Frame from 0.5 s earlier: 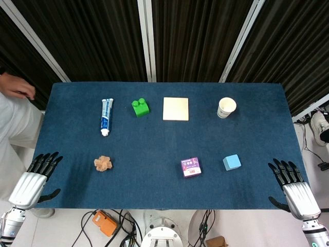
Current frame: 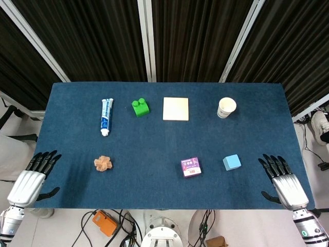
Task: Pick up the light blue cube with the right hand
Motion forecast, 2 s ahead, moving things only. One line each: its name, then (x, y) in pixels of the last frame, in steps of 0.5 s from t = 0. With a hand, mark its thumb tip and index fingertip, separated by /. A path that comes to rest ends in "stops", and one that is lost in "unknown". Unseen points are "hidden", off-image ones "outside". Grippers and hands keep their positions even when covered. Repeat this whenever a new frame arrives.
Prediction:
light blue cube: (232, 163) (232, 163) (225, 153) (198, 145) (186, 145)
left robot hand: (59, 188)/(61, 155) (57, 184)/(58, 150) stops
right robot hand: (262, 192)/(259, 159) (235, 175)/(225, 149) (225, 162)/(220, 143) (197, 153)/(192, 136) (186, 154)/(177, 131)

